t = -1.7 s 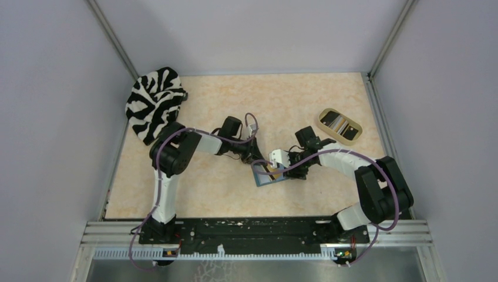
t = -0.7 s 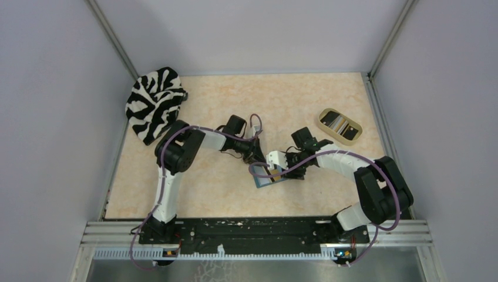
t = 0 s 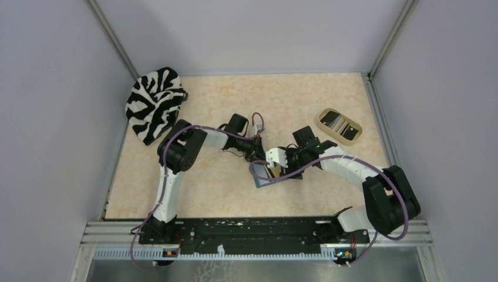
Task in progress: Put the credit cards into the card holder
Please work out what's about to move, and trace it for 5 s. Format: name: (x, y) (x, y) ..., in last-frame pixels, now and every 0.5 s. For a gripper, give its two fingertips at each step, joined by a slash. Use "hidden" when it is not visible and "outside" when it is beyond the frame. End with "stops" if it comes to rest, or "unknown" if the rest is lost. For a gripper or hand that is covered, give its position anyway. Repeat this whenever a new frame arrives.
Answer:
robot's left gripper: (270, 165)/(270, 165) (270, 165)/(270, 164) (270, 165)/(270, 164) (269, 165)/(270, 164) (270, 165)/(271, 164) (270, 163)/(271, 162) (266, 150)/(267, 150) (241, 136)/(250, 145) (230, 162)/(239, 165) (242, 171)/(246, 170) (256, 171)/(259, 171)
robot's right gripper: (286, 176)/(285, 161) (265, 175)/(265, 175) (261, 170)/(261, 170) (264, 168)/(264, 168) (271, 166)/(271, 166) (273, 167)/(273, 167) (279, 155)/(281, 150) (281, 146)/(285, 135) (281, 164)/(285, 156) (281, 167)/(286, 163) (282, 167)/(288, 164)

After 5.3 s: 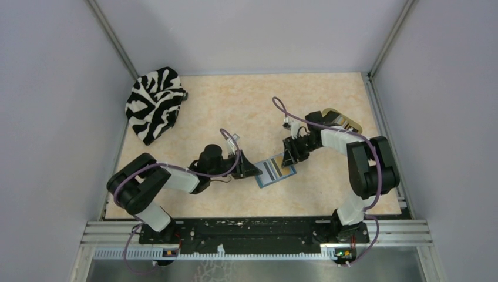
robot's left gripper: (260, 173)/(262, 172) (266, 171)/(268, 171) (268, 171)/(271, 170) (270, 170)/(272, 169) (270, 170)/(272, 170) (271, 170)/(272, 170) (271, 170)/(272, 170) (271, 170)/(272, 170) (269, 168)/(269, 168) (274, 161)/(274, 161) (272, 166)/(272, 166)

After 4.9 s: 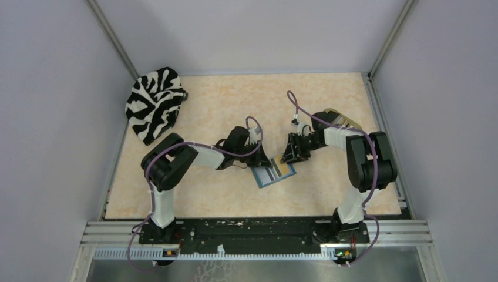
gold card with black stripe: (280, 167) (280, 167) (280, 167) (280, 166) (278, 165) (275, 167) (269, 171) (265, 173) stops
robot's left gripper: (272, 166)/(272, 166) (272, 166)/(272, 166) (272, 166)/(272, 166) (273, 166)/(273, 166) (270, 167)/(272, 166) (264, 164)/(266, 163) (248, 165)/(251, 164) (252, 172)/(253, 172) (244, 160)/(249, 160) (228, 151)/(243, 156) (224, 158)/(239, 163)
robot's right gripper: (281, 162)/(287, 162) (282, 162)/(287, 163) (283, 159)/(288, 158) (281, 164)/(285, 164) (277, 165)/(279, 166) (271, 169)/(274, 170) (264, 178)/(267, 178) (269, 172)/(270, 170) (307, 131)/(323, 121) (337, 123)/(347, 128) (340, 120)/(347, 127)

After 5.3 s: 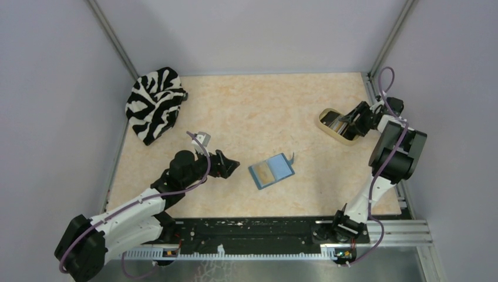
robot's right gripper: (341, 120)/(348, 128) (340, 118)/(344, 125) (339, 117)/(342, 122) (339, 119)/(344, 125) (339, 120)/(343, 125) (333, 120)/(338, 126) (333, 120)/(336, 125) (338, 121)/(340, 125) (341, 125)/(342, 126) (343, 129)/(343, 129) (348, 129)/(348, 129)

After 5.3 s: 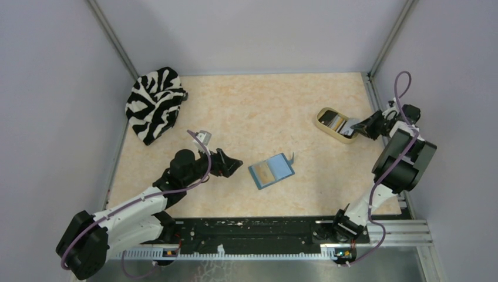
silver card: (349, 126) (354, 121) (344, 118) (317, 120) (285, 124) (270, 132) (259, 151) (257, 167) (260, 174) stops
robot's left gripper: (229, 158)/(242, 162) (234, 158)/(245, 162) (239, 152)/(245, 159) (248, 151)/(251, 159) (255, 138)/(257, 141) (267, 139)/(267, 139) (259, 156)/(259, 156) (253, 173)/(253, 173) (256, 180)/(256, 180) stops
robot's right gripper: (352, 128)/(352, 128) (357, 124)/(357, 124) (352, 119)/(352, 119) (316, 118)/(316, 118) (285, 122)/(285, 122) (271, 133)/(271, 133) (271, 143)/(272, 135) (276, 167)/(273, 151) (270, 174)/(267, 159) (265, 175)/(264, 168) (261, 170)/(261, 168)

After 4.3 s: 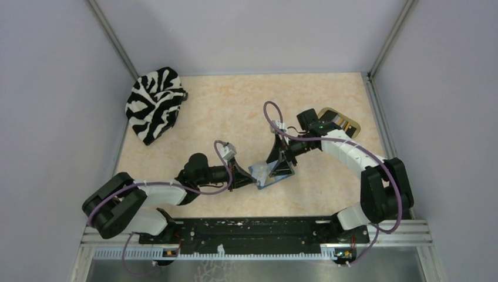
silver card: (261, 175) (261, 173) (261, 172) (261, 171) (267, 160) (274, 163) (277, 167) stops
robot's left gripper: (257, 180)/(257, 180) (258, 178)/(258, 178) (258, 176)/(258, 176) (258, 176)/(258, 176) (252, 168)/(257, 176) (240, 179)/(249, 181) (250, 179)/(256, 178) (257, 175)/(261, 174) (255, 176)/(258, 176) stops
robot's right gripper: (269, 175)/(266, 163) (261, 171)/(261, 169) (262, 170)/(262, 169) (264, 168)/(264, 168) (268, 161)/(268, 161) (277, 160)/(277, 160) (280, 164)/(280, 164) stops

